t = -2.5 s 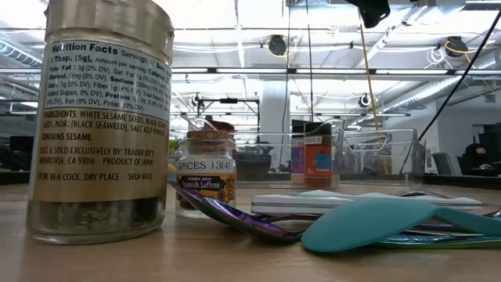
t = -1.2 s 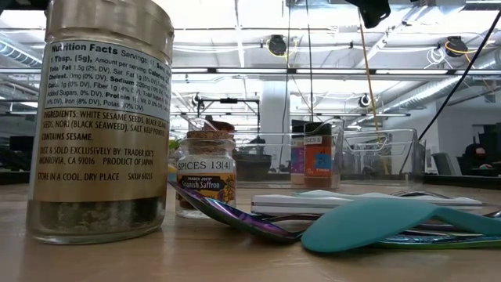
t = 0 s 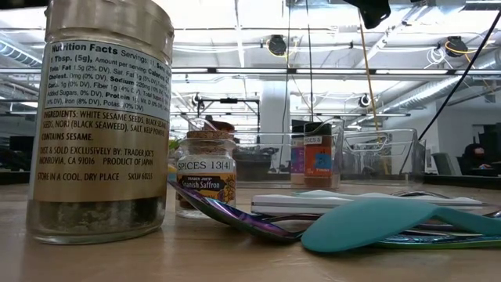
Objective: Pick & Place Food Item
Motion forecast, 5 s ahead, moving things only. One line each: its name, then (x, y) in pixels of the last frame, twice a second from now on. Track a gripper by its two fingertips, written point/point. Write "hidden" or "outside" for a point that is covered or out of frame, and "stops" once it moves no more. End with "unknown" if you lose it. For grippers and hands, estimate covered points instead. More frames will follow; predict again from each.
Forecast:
white-capped spice jar: hidden hidden hidden hidden hidden hidden (219, 44) (219, 98) (216, 140) (216, 156) (225, 162)
left gripper: outside outside outside outside outside outside outside (217, 83)/(205, 82) (214, 126)/(201, 123) (213, 137)/(201, 133) (214, 116)/(209, 108)

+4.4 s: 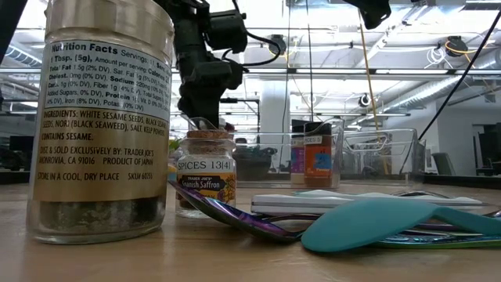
white-capped spice jar: (214, 155) (223, 161) (232, 167) (240, 172) stops
corked saffron jar: (206, 175) (206, 175) (206, 175) (206, 175) (206, 175) (206, 175) (206, 175) (206, 175) (200, 175) (227, 126) (256, 83)
left gripper: (213, 141)/(200, 138) (213, 120)/(207, 113) (214, 99)/(215, 88) (211, 77)/(217, 63) (196, 53)/(197, 35) (180, 29)/(176, 8) (164, 27)/(170, 7) (165, 31)/(171, 8) (181, 34)/(180, 9) (186, 34)/(186, 8) (202, 36)/(203, 10)
right gripper: outside outside outside outside outside (272, 8)/(315, 38) (244, 97)/(235, 110) (220, 147)/(212, 133) (207, 151)/(205, 138) (232, 105)/(231, 97) (262, 64)/(263, 62)

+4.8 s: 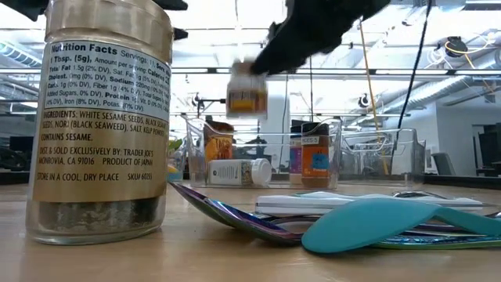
corked saffron jar: (247, 90) (269, 73) (291, 55) (293, 52) (292, 53) (287, 54) (282, 49) (277, 44) (277, 35) (278, 25) (284, 55)
left gripper: (188, 34)/(188, 7) (223, 38)/(227, 13) (259, 42)/(265, 20) (264, 58)/(273, 37) (272, 79)/(281, 65) (275, 74)/(293, 54) (279, 70)/(292, 52) (283, 66)/(291, 50) (283, 58)/(292, 41) (282, 49)/(294, 29) (294, 73)/(300, 60)
right gripper: (253, 70)/(252, 66) (276, 53)/(279, 55) (299, 36)/(305, 44) (299, 33)/(307, 44) (297, 33)/(306, 45) (293, 34)/(302, 46) (287, 29)/(297, 43) (281, 24)/(291, 39) (284, 13)/(294, 22) (288, 0)/(298, 2) (284, 20)/(283, 16)

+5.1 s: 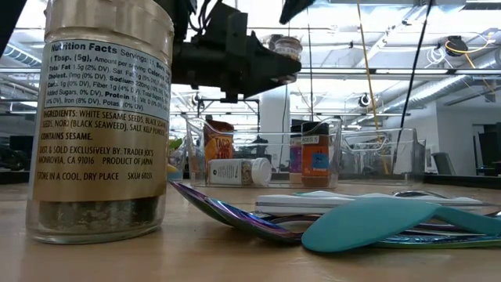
corked saffron jar: (285, 61) (287, 70) (287, 56) (288, 57) (289, 59) (295, 54) (287, 74) (282, 130) (287, 164) (292, 166) (287, 168)
left gripper: (296, 78)/(301, 67) (294, 89)/(301, 78) (296, 72)/(303, 60) (295, 73)/(303, 61) (293, 75)/(303, 62) (280, 66)/(289, 47) (249, 35)/(253, 10) (241, 24)/(236, 0) stops
right gripper: (283, 23)/(280, 19) (296, 50)/(283, 45) (302, 38)/(287, 34) (300, 41)/(287, 36) (297, 44)/(287, 39) (302, 40)/(294, 36) (292, 62)/(288, 58) (286, 121)/(282, 118) (292, 155)/(288, 151) (298, 157)/(293, 152) (302, 157)/(295, 151)

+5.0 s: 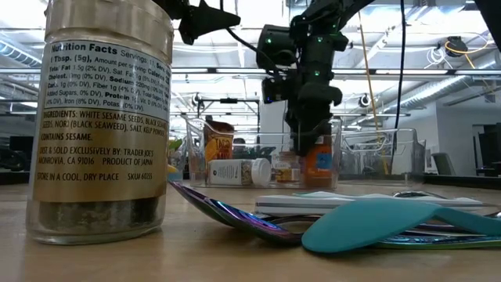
green spice jar: hidden hidden hidden hidden hidden hidden hidden hidden (207, 145) (218, 140) (231, 135)
left gripper: (240, 20)/(233, 0) outside outside outside outside (67, 63)/(96, 56) (67, 92)/(91, 88) (110, 90)/(125, 86) (190, 116)/(195, 107) (218, 118)/(217, 111) (232, 113)/(227, 110)

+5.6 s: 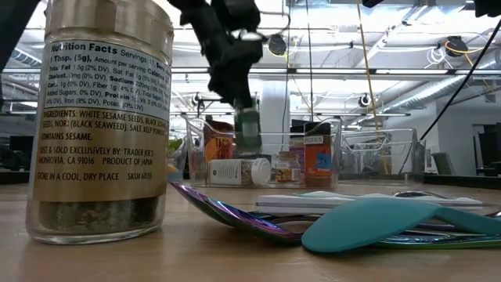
green spice jar: (247, 128) (243, 142) (240, 156) stops
left gripper: (250, 108)/(239, 110) (247, 123)/(235, 123) (245, 138)/(232, 136) (246, 137)/(230, 134) outside outside outside outside outside outside outside

